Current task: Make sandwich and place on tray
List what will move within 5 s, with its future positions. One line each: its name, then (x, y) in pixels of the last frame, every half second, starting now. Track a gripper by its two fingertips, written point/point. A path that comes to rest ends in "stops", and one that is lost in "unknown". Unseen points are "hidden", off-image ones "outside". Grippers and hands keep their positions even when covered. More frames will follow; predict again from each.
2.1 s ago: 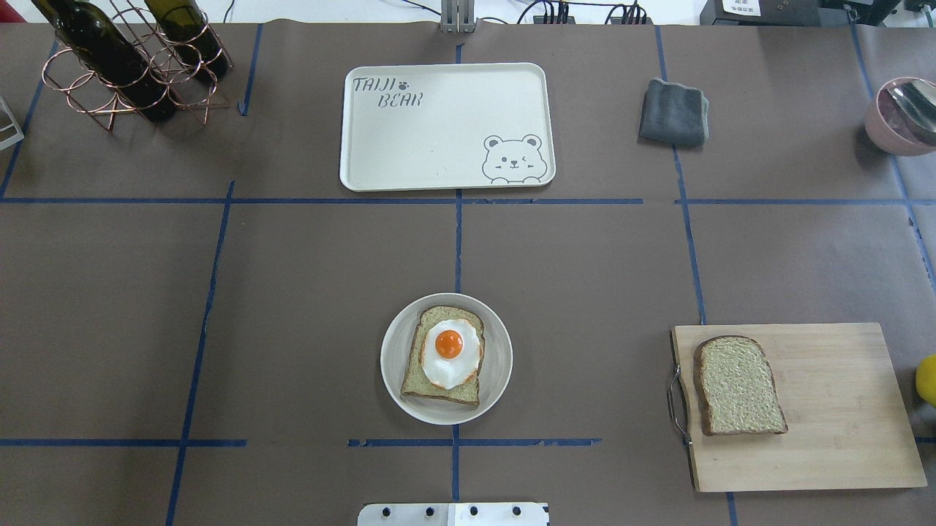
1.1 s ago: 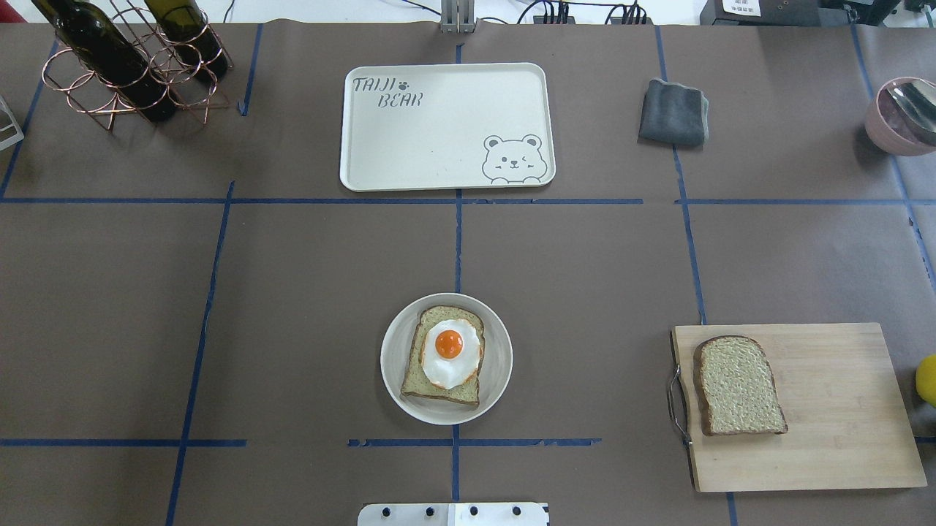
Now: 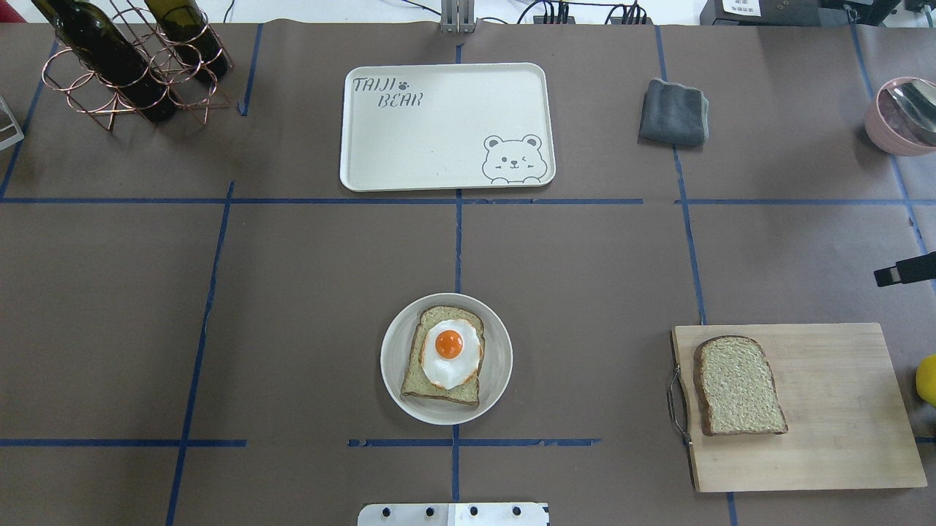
plain bread slice: (739, 386) (739, 386) (739, 386) (739, 386) (739, 386) (739, 386) (739, 386) (740, 387) (738, 389) (718, 387) (660, 366)
robot's right gripper: (877, 280)/(924, 273) (792, 327)/(839, 323) (756, 360)/(800, 356) (754, 374)/(787, 370) (751, 383)/(777, 379) (754, 385)/(776, 381) (758, 386)/(775, 383) (763, 385)/(766, 384) (761, 386)/(764, 386) (752, 385)/(754, 385) (690, 362)/(692, 362)

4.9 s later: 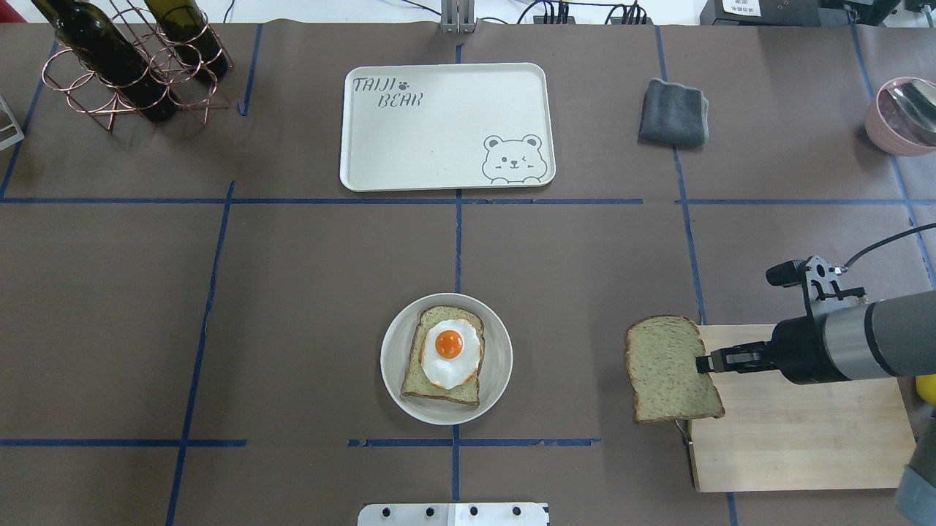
plain bread slice: (671, 370) (579, 339) (474, 342) (445, 345) (443, 352) stops
robot's left gripper: outside outside outside outside outside outside outside outside outside outside (63, 214)/(112, 219)
robot's right gripper: (700, 366)/(702, 366) (606, 336)/(608, 336) (501, 342)/(504, 342) (472, 345)/(474, 345) (471, 354)/(476, 354) (459, 339)/(505, 343) (512, 293)/(567, 294) (632, 241)/(685, 229) (815, 223)/(863, 199) outside outside

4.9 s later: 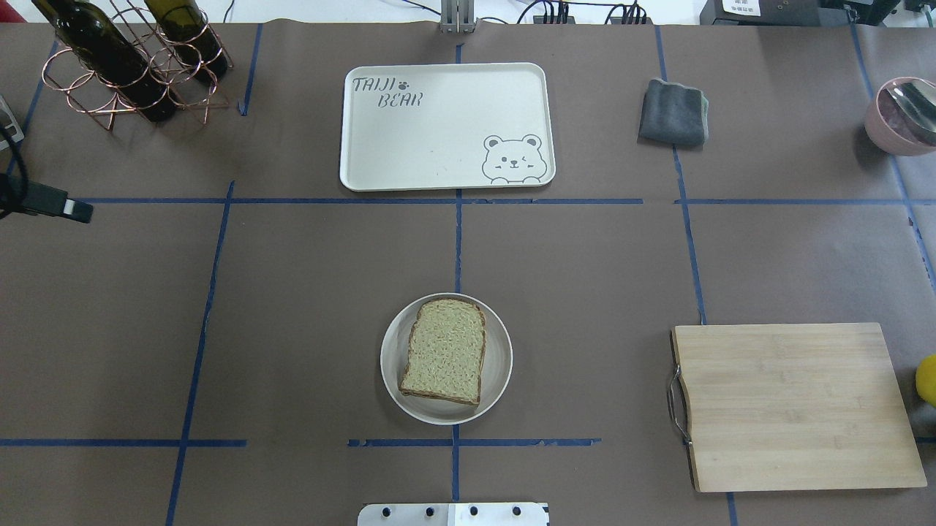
plain bread slice: (443, 352) (443, 352) (443, 352) (443, 352) (443, 352) (443, 352) (443, 352) (448, 365) (442, 324) (436, 270) (438, 195)
round white plate: (446, 358) (446, 358) (446, 358) (446, 358) (446, 358) (446, 358) (446, 358) (450, 363) (443, 323) (436, 270) (436, 198)
robot's left gripper: (42, 208)/(91, 215) (210, 258)/(262, 254) (307, 297)/(358, 290) (341, 330)/(376, 327) (359, 347)/(389, 346) (371, 359)/(395, 358) (380, 361)/(396, 361) (388, 360)/(390, 360) (384, 339)/(386, 339) (369, 281)/(371, 281) (372, 211)/(374, 210)

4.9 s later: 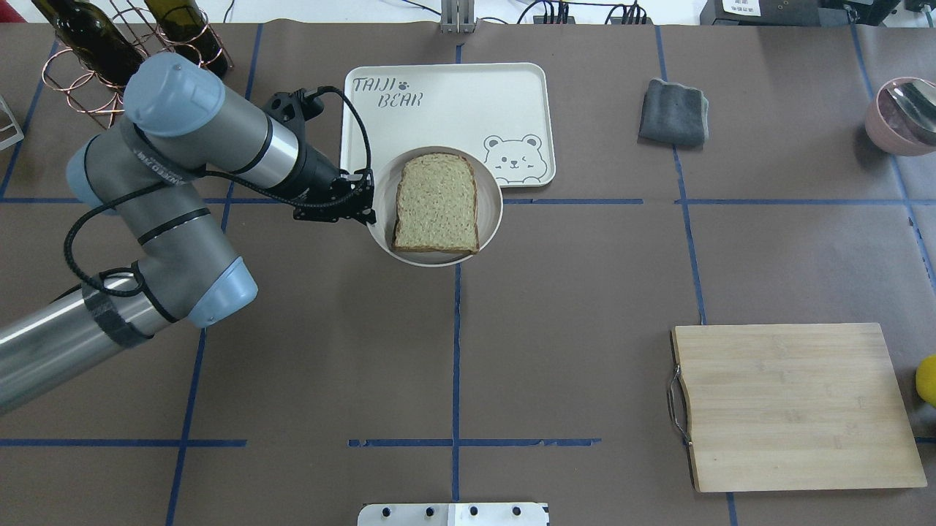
plain bread slice: (436, 203) (451, 144) (460, 115) (457, 117) stops
round white plate: (434, 206) (448, 148) (457, 120) (453, 120) stops
robot's left gripper: (370, 220)/(372, 219) (387, 160)/(389, 159) (398, 133)/(400, 132) (393, 128)/(395, 127) (393, 129)/(396, 128) (380, 131)/(413, 118) (383, 113)/(429, 98) (344, 119)/(395, 110) (232, 114)/(287, 118) (62, 101)/(117, 121) outside

